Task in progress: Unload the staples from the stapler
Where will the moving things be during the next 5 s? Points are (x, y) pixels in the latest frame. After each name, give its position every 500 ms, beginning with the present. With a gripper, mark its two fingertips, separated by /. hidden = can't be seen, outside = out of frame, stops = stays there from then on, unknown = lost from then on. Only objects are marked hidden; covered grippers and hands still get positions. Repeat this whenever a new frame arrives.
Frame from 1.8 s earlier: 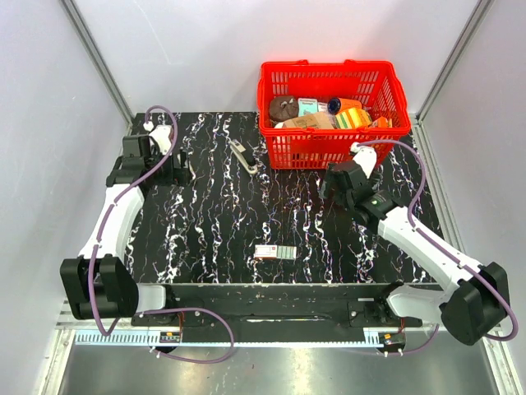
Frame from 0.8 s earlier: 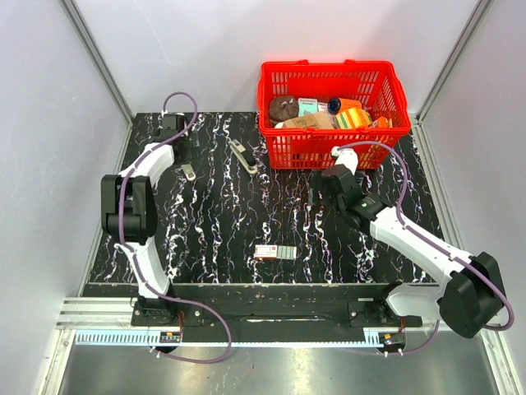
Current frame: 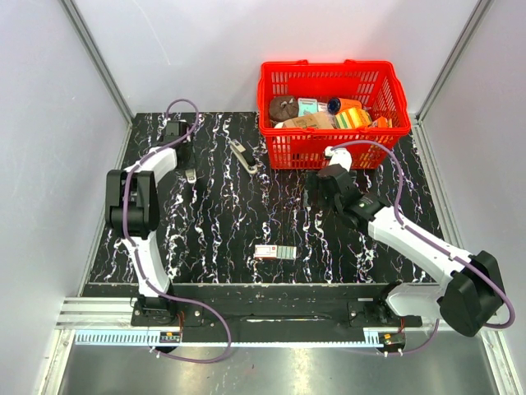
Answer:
small cream stapler: (189, 168) (210, 210) (217, 217) (217, 217) (217, 217) (219, 217) (218, 213) (208, 206) (202, 203) (202, 202) (205, 207)
robot's left gripper: (186, 169)/(193, 167) (203, 207)/(211, 207) (205, 214)/(229, 214) (178, 180)/(195, 177) (152, 188)/(179, 187) (150, 196)/(177, 196) (162, 204)/(179, 204) (177, 204)/(194, 212) (180, 210)/(196, 223) (185, 211)/(197, 224) (189, 216)/(190, 218)
robot's right gripper: (307, 194)/(335, 193) (305, 198)/(332, 197) (283, 209)/(310, 206) (253, 201)/(280, 199) (211, 216)/(235, 211) (212, 220)/(228, 217) (215, 220)/(223, 218) (202, 204)/(211, 204) (202, 208)/(210, 209) (200, 208)/(208, 210) (201, 213)/(208, 214)

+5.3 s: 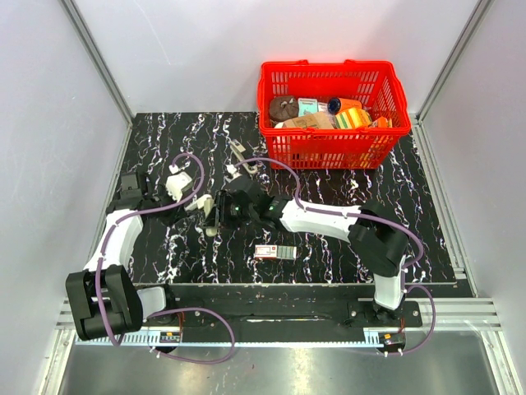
small cream stapler: (208, 214) (210, 225) (211, 231) (207, 220) (203, 208) (202, 206) (204, 208) (208, 210) (211, 207) (211, 207) (208, 211)
robot's left gripper: (185, 212)/(187, 214) (182, 207)/(182, 207) (185, 202)/(195, 213) (197, 221)/(204, 235) (200, 221)/(202, 226) (199, 222)/(200, 225) (198, 223)/(199, 225) (196, 222)/(202, 235) (191, 222)/(199, 237) (193, 220)/(200, 233) (196, 217)/(201, 229)
robot's right gripper: (204, 226)/(211, 227) (210, 246)/(217, 244) (209, 232)/(217, 230) (207, 211)/(215, 211) (196, 212)/(203, 212) (197, 214)/(204, 214) (199, 218)/(206, 218) (206, 221)/(213, 221) (211, 217)/(217, 218) (209, 217)/(216, 218) (205, 225)/(212, 225)

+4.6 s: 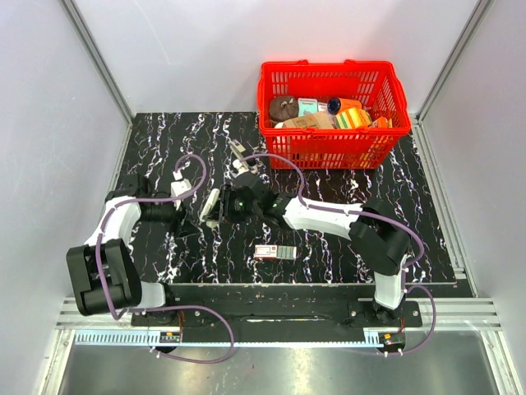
small cream stapler: (210, 207) (207, 212) (204, 216) (204, 217) (208, 220) (205, 215) (200, 197) (201, 195) (197, 202) (192, 212) (189, 217)
robot's left gripper: (194, 219)/(200, 230) (197, 218)/(201, 229) (198, 223)/(198, 223) (198, 223)/(198, 223) (194, 217)/(194, 217) (189, 214)/(189, 215) (182, 189)/(183, 190) (187, 200)/(188, 201) (187, 210)/(188, 210) (178, 220)/(179, 220) (168, 226)/(179, 230)
robot's right gripper: (208, 218)/(215, 219) (203, 225)/(210, 226) (201, 228)/(207, 228) (203, 229)/(209, 230) (207, 237)/(213, 236) (216, 242)/(222, 238) (228, 274)/(228, 274) (238, 253)/(238, 253) (240, 195)/(256, 189) (243, 163)/(259, 156) (243, 164)/(256, 159)

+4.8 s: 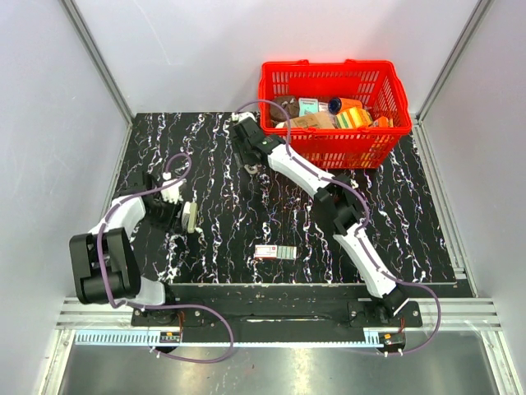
beige and black stapler: (244, 157) (243, 176) (242, 194) (245, 202) (245, 205) (246, 207) (245, 206) (245, 205) (244, 200) (243, 196) (244, 188)
robot's left gripper: (172, 229)/(181, 232) (164, 221)/(178, 226) (164, 221)/(178, 226) (163, 221)/(178, 227) (163, 221)/(180, 228) (162, 219)/(184, 230) (174, 215)/(195, 228) (204, 212)/(220, 224) (229, 209)/(242, 217) (237, 202)/(248, 206) (239, 207)/(241, 208)
robot's right gripper: (242, 161)/(258, 156) (245, 166)/(250, 164) (241, 198)/(247, 195) (255, 217)/(262, 215) (246, 218)/(261, 214) (245, 213)/(254, 210) (245, 214)/(252, 211) (245, 198)/(253, 198) (249, 193)/(257, 194) stops

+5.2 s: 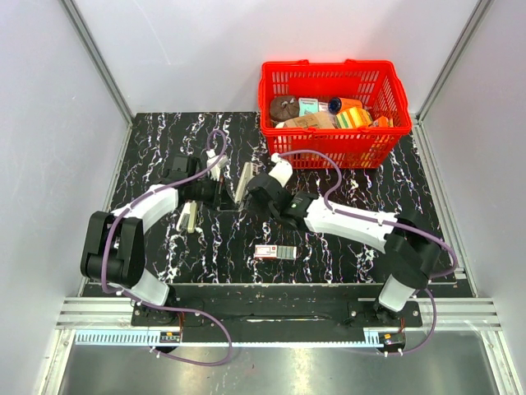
beige and black stapler: (244, 185) (247, 186) (253, 191) (260, 205) (265, 192) (263, 184) (250, 183) (253, 182) (256, 182) stops
robot's left gripper: (237, 208)/(238, 208) (231, 204)/(231, 204) (224, 191)/(225, 192) (225, 189)/(226, 190) (229, 188)/(229, 190) (258, 204)/(258, 205) (248, 200)/(249, 201) (246, 205)/(251, 209) (213, 193)/(221, 199) (189, 202)/(201, 211) (175, 203)/(190, 211)
robot's right gripper: (245, 200)/(253, 202) (250, 208)/(258, 209) (255, 218)/(262, 217) (265, 231)/(273, 230) (269, 234)/(277, 232) (264, 204)/(272, 203) (253, 197)/(261, 196) (264, 186)/(271, 185) (253, 183)/(267, 181) (235, 203)/(251, 198) (233, 214)/(247, 209)

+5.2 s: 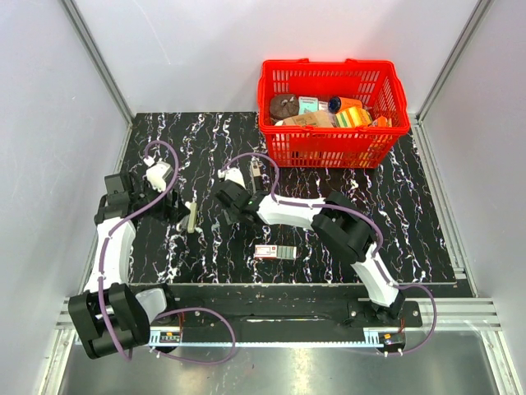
robot's left gripper: (172, 202)/(189, 210) (169, 205)/(187, 212) (165, 205)/(187, 213) (161, 206)/(184, 214) (162, 210)/(184, 218) stops
robot's right gripper: (232, 215)/(244, 210) (231, 215)/(242, 210) (231, 218)/(238, 215) (234, 217)/(235, 217) (260, 226)/(261, 226) (278, 246)/(279, 246) (282, 249)/(283, 249) (283, 250)/(284, 250) (282, 250)/(284, 250) (279, 249)/(285, 249) (277, 244)/(277, 244)

